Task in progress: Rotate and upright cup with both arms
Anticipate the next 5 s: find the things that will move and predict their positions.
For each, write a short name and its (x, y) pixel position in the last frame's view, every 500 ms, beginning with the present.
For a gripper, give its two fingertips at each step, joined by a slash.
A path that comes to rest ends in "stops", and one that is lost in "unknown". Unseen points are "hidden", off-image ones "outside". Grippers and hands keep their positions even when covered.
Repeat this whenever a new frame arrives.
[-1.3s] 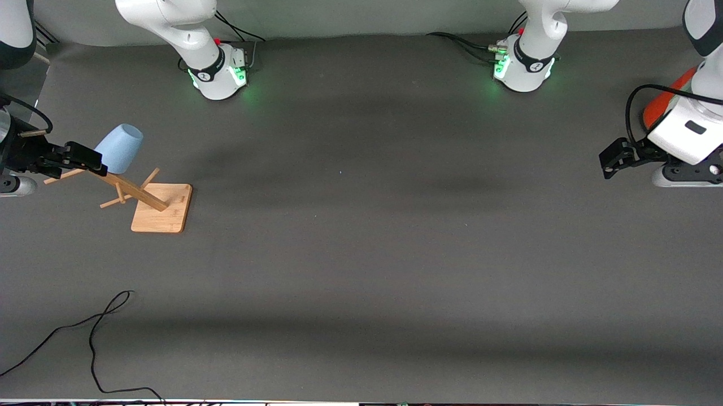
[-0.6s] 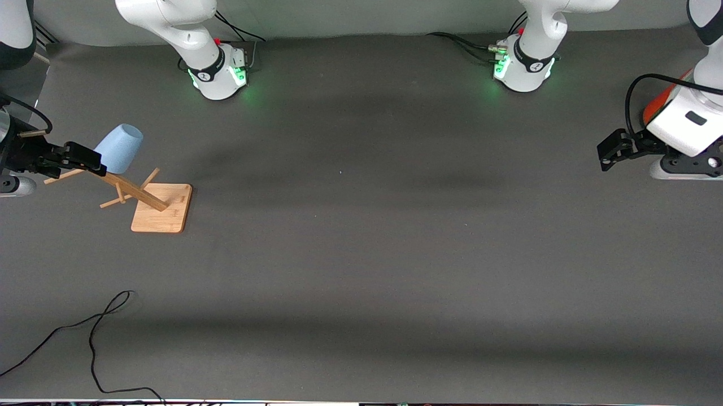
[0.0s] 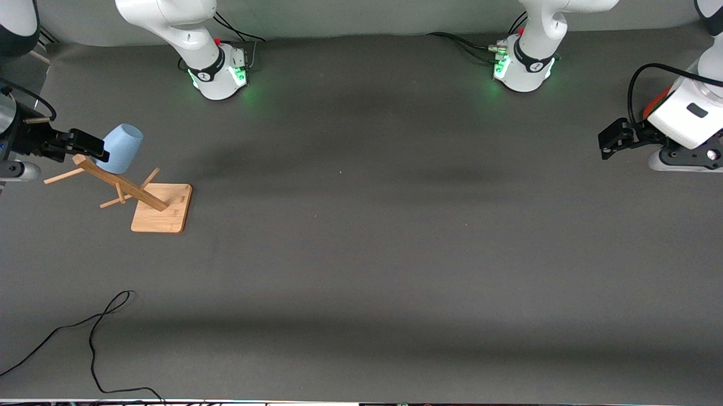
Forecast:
light blue cup: (119, 148) (119, 148) (119, 148) (119, 148) (119, 148) (120, 150) (127, 135) (160, 104) (253, 119) (340, 144) (377, 169)
robot's left gripper: (605, 155)/(658, 156) (613, 137)/(667, 139) (648, 144)/(703, 144) (646, 153)/(700, 152) (657, 152)/(713, 152) (674, 156)/outside (685, 155)/outside (703, 136)/outside (707, 130)/outside (687, 138)/outside (674, 125)/outside
robot's right gripper: (65, 157)/(106, 158) (59, 117)/(89, 136) (64, 119)/(88, 142) (92, 141)/(114, 162) (103, 146)/(125, 167) (106, 148)/(124, 166) (108, 135)/(125, 154) (142, 98)/(159, 120) (243, 95)/(255, 121) (333, 133)/(339, 160) (370, 160)/(372, 185)

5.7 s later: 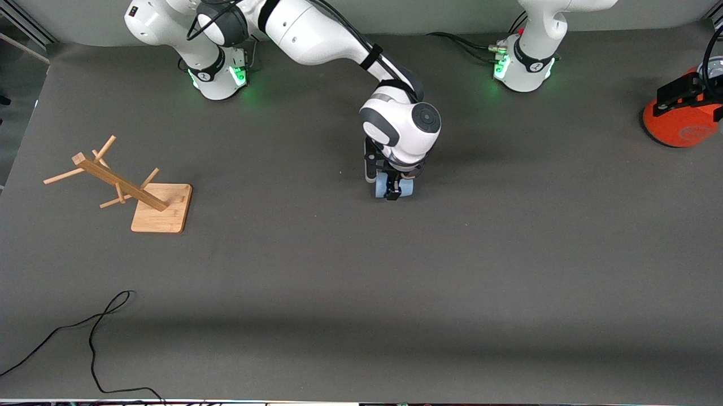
robot's left gripper: (657, 112)/(714, 116) (669, 91)/outside (663, 89)/(721, 94) (665, 84)/outside (667, 87)/outside (578, 107)/(632, 111) (433, 141)/(478, 142) (363, 166)/(395, 165) (372, 191)/(398, 194) (376, 181)/(396, 186) (394, 191)/(397, 193)
robot's right gripper: (385, 174)/(386, 196) (388, 173)/(389, 199) (388, 167)/(390, 194) (340, 140)/(351, 174) (204, 149)/(229, 181) (99, 161)/(136, 181) (56, 192)/(98, 196) (47, 197)/(91, 196) (48, 197)/(92, 195) (47, 196)/(92, 194) (51, 189)/(95, 186)

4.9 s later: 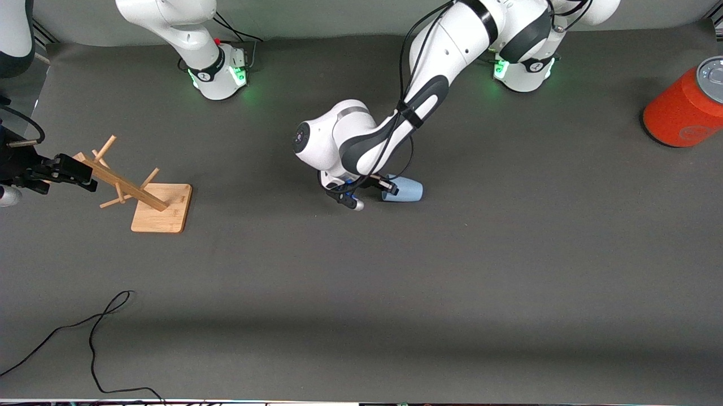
light blue cup: (402, 189) (408, 192) (411, 160) (429, 165) (412, 195) (410, 219) stops
robot's left gripper: (391, 189)/(397, 192) (405, 199)/(406, 200) (419, 168)/(421, 168) (450, 166)/(453, 166) (425, 195)/(428, 194) (422, 216)/(424, 215) (415, 221)/(426, 216) (409, 212)/(441, 196) (533, 202)/(576, 189) (639, 192)/(687, 186) (644, 175)/(694, 171)

